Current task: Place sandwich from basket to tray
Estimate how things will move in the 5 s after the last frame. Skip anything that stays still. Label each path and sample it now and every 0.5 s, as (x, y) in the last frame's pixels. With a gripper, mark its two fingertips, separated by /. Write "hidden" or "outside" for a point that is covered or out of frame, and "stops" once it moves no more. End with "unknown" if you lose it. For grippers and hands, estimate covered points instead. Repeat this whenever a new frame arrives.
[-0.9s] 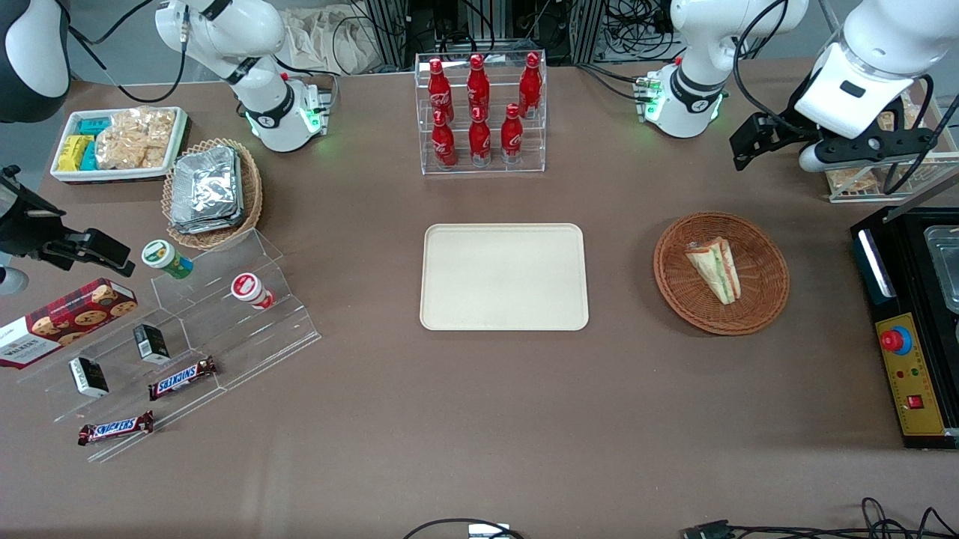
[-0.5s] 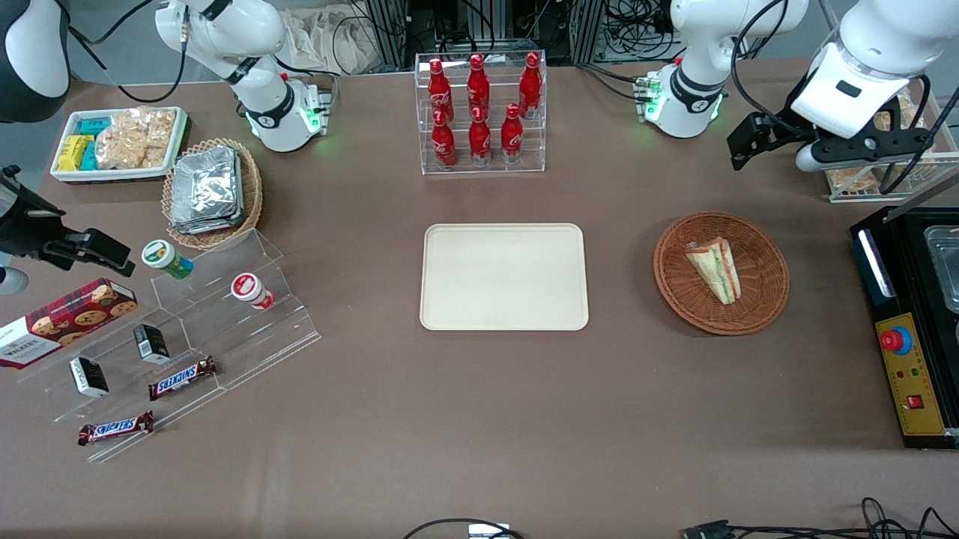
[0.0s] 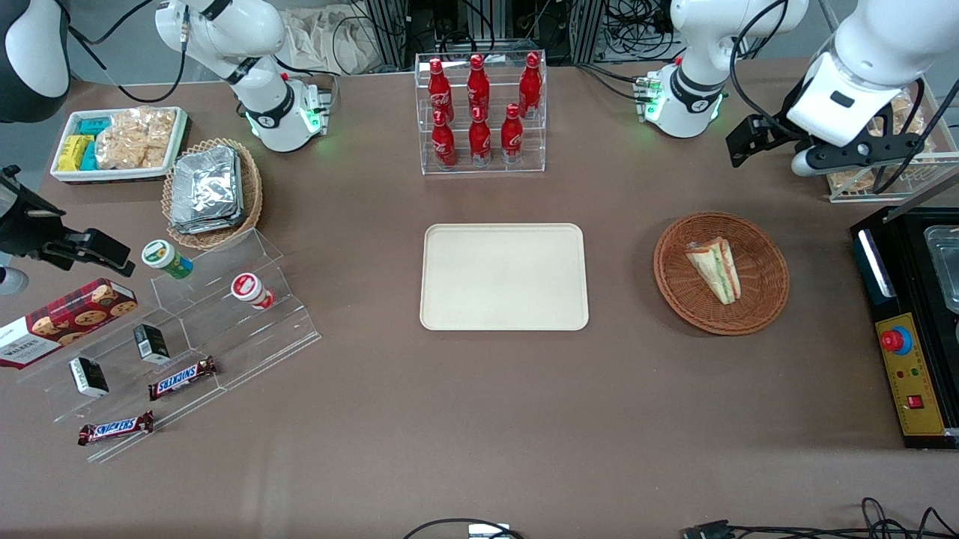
wrapped triangular sandwich: (715, 269) (715, 269) (715, 269) (715, 269) (715, 269) (715, 269) (715, 269) (714, 269) (713, 269) (720, 260) (754, 215)
gripper: (737, 162)/(796, 153) (770, 170)/(818, 153) (764, 196)/(808, 178) (734, 252)/(771, 233) (713, 273)/(746, 253) (712, 275)/(744, 255) (710, 280)/(742, 260) (707, 278)/(739, 257) (706, 276)/(734, 258) (712, 269)/(723, 262) (740, 229)/(747, 225)

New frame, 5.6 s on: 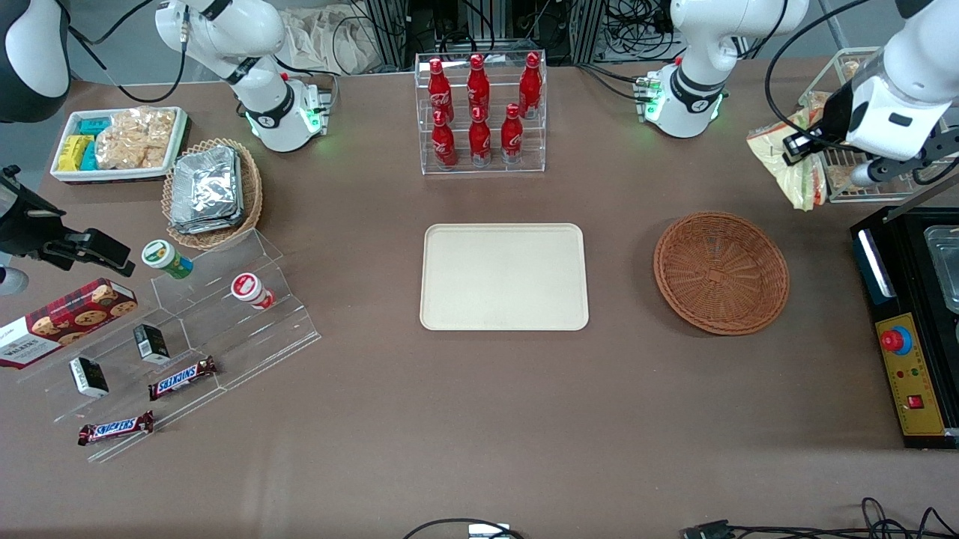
wrapped triangular sandwich: (793, 162) hidden hidden hidden hidden hidden hidden hidden (556, 271) stops
gripper: (787, 160)/(797, 155) (685, 158)/(694, 155) (562, 181)/(570, 180) (552, 228)/(559, 227) (562, 264)/(569, 263) (557, 267)/(564, 266) (545, 266)/(576, 265) (551, 271)/(593, 268) (614, 237)/(666, 232) (745, 199)/(801, 192) (777, 191)/(836, 182)

